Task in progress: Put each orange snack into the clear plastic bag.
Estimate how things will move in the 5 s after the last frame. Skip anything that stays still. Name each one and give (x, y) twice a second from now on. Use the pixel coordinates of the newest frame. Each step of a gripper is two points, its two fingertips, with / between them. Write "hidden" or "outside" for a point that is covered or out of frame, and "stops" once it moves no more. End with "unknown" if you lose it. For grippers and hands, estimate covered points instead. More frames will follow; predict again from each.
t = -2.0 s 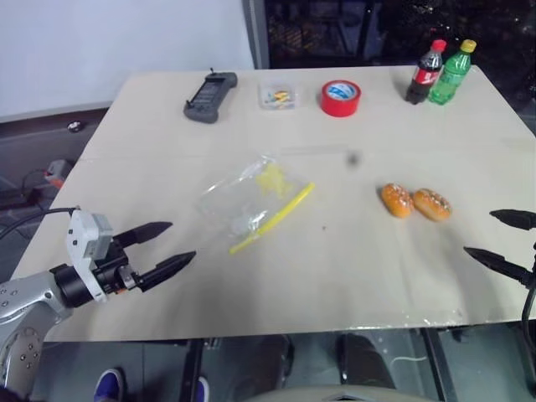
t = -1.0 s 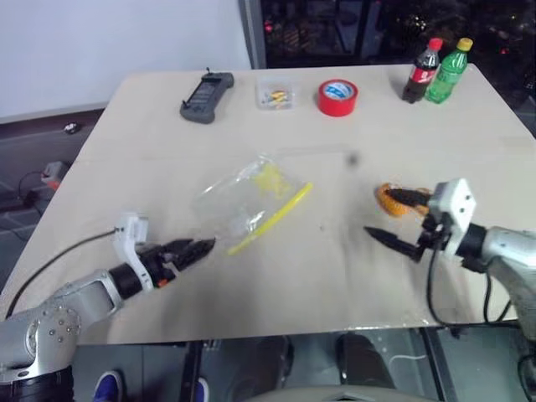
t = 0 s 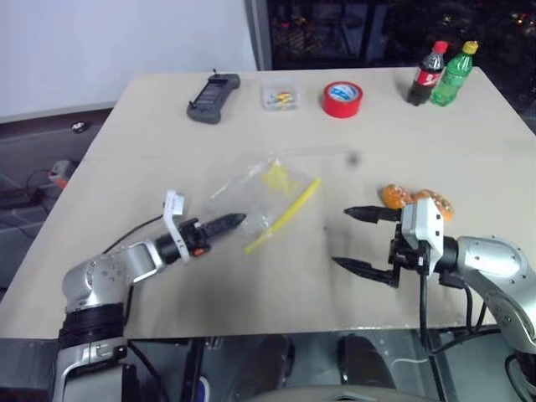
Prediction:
clear plastic bag with yellow zipper: (265, 199) (284, 193) (296, 186) (293, 171) (286, 162) (288, 163) (300, 168) (301, 161) (297, 160) (293, 152) (307, 151)
orange bread roll: (399, 201) (403, 203) (398, 202) (388, 199) (387, 199) (384, 197) (380, 196) (380, 195) (378, 194) stops
orange bread roll: (434, 205) (438, 208) (431, 206) (423, 202) (421, 202) (418, 200) (414, 197) (412, 195) (410, 194) hidden hidden
left gripper: (245, 217)/(246, 215) (262, 204)/(264, 203) (275, 183)/(277, 183) (276, 165)/(277, 166) (271, 153)/(273, 155) (266, 155)/(269, 157) (265, 165)/(273, 173) (283, 171)/(301, 199) (299, 166)/(313, 189) (293, 167)/(300, 170) (284, 157)/(287, 161)
right gripper: (343, 211)/(332, 258) (350, 208)/(336, 255) (348, 182)/(331, 220) (332, 170)/(317, 204) (323, 164)/(307, 198) (322, 151)/(312, 177) (332, 155)/(330, 161) (337, 150)/(334, 155) (325, 148)/(322, 153) (326, 150)/(323, 155) (343, 145)/(340, 148)

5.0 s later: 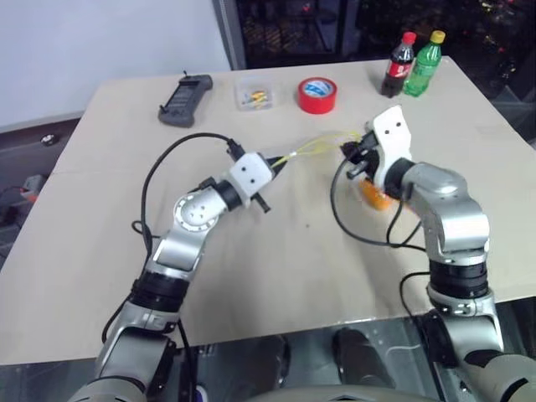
clear plastic bag with yellow zipper: (307, 151) (299, 158) (291, 166) (286, 166) (286, 167) (287, 168) (289, 177) (286, 182) (289, 174) (283, 178) (276, 175)
orange bread roll: (375, 193) (374, 193) (373, 193) (371, 192) (359, 183) (348, 175) (319, 180) (314, 187) (326, 193) (327, 198) (317, 199)
left gripper: (284, 157)/(287, 161) (278, 167)/(282, 171) (273, 178)/(276, 182) (265, 181)/(269, 185) (265, 181)/(269, 186) (265, 182)/(269, 186) (277, 199)/(280, 204) (275, 209)/(277, 213) (269, 196)/(273, 200) (269, 197)/(273, 201) (259, 192)/(262, 196)
right gripper: (343, 145)/(340, 148) (335, 146)/(329, 162) (327, 148)/(318, 177) (333, 144)/(317, 179) (343, 155)/(330, 178) (353, 167)/(343, 178) (323, 173)/(314, 182) (319, 179)/(307, 188) (334, 178)/(313, 192) (337, 178)/(311, 193) (332, 186)/(308, 206)

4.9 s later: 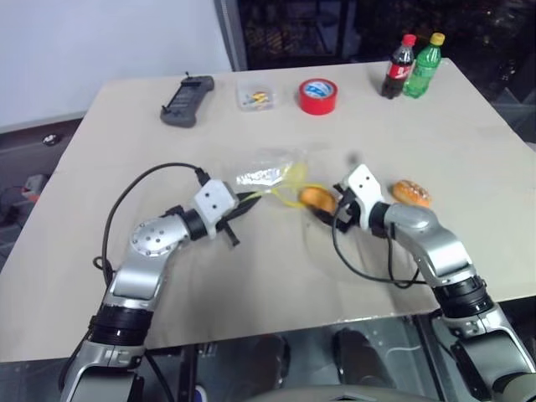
clear plastic bag with yellow zipper: (276, 175) (277, 175) (277, 176) (283, 178) (284, 178) (284, 178) (283, 176) (288, 175) (297, 171) stops
orange bread roll: (318, 200) (313, 197) (314, 195) (323, 198) (316, 201) (310, 203) (303, 177) (305, 168) (313, 177) stops
orange bread roll: (411, 194) (411, 194) (412, 195) (412, 195) (412, 195) (412, 195) (411, 195) (412, 195) (415, 195) (416, 194) (393, 189)
left gripper: (258, 192)/(261, 196) (264, 190)/(267, 195) (268, 195)/(271, 199) (265, 194)/(268, 199) (265, 193)/(269, 198) (265, 192)/(269, 197) (274, 202)/(277, 207) (274, 198)/(277, 204) (274, 182)/(277, 187) stops
right gripper: (333, 185)/(307, 207) (326, 191)/(309, 201) (324, 193)/(310, 198) (332, 195)/(320, 202) (327, 197)/(313, 204) (322, 199)/(307, 206) (316, 176)/(304, 180) (329, 164)/(313, 174) (358, 160)/(329, 183) (429, 189)/(406, 202) (402, 187)/(383, 196)

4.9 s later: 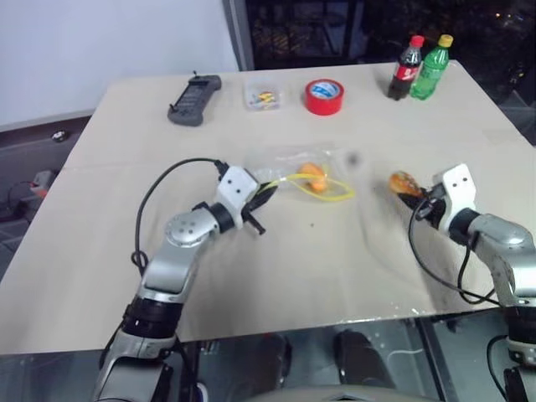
clear plastic bag with yellow zipper: (299, 171) (295, 175) (284, 178) (271, 181) (268, 175) (272, 170) (297, 144) (312, 160) (318, 182) stops
orange bread roll: (314, 178) (309, 176) (297, 177) (284, 178) (284, 175) (286, 173) (296, 151) (304, 163) (307, 183) stops
orange bread roll: (407, 188) (335, 193) (304, 195) (284, 196) (280, 186) (282, 178) (297, 154) (315, 164) hidden hidden hidden
left gripper: (274, 182)/(277, 187) (277, 195)/(280, 200) (271, 198)/(274, 203) (263, 199)/(266, 204) (252, 184)/(257, 188) (248, 175)/(253, 180) (263, 133)/(267, 137) (276, 148)/(280, 152) (284, 177)/(287, 181) stops
right gripper: (416, 186)/(396, 194) (346, 192)/(331, 202) (317, 189)/(300, 207) (297, 183)/(277, 211) (318, 173)/(305, 207) (323, 168)/(317, 186) (349, 122)/(347, 128) (376, 153)/(371, 167) (332, 173)/(326, 196) (291, 170)/(289, 184) (291, 172)/(290, 185)

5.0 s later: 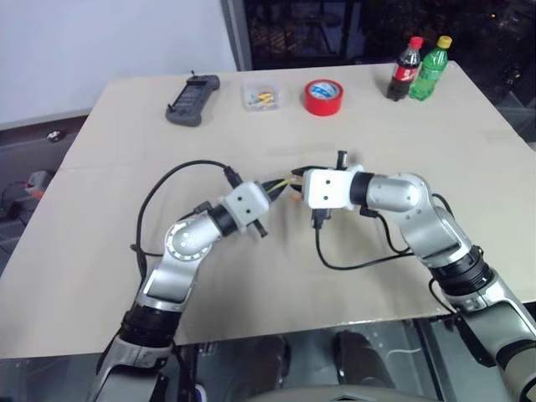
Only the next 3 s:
clear plastic bag with yellow zipper: (317, 183) (317, 183) (317, 183) (311, 169) (318, 166) (325, 177) (327, 183)
orange bread roll: (304, 184) (304, 184) (304, 184) (297, 175) (303, 168) (312, 171) (315, 174)
orange bread roll: hidden hidden hidden (327, 169) (335, 166) (342, 169) (345, 173)
left gripper: (284, 179)/(287, 183) (284, 179)/(287, 184) (284, 181)/(287, 185) (276, 151)/(279, 156) (278, 155)/(282, 160) (244, 196)/(258, 216) (198, 214)/(221, 241)
right gripper: (291, 172)/(290, 185) (291, 173)/(290, 187) (291, 177)/(291, 183) (348, 151)/(347, 157) (379, 154)/(377, 160) (415, 189)/(400, 212) (447, 211)/(421, 243)

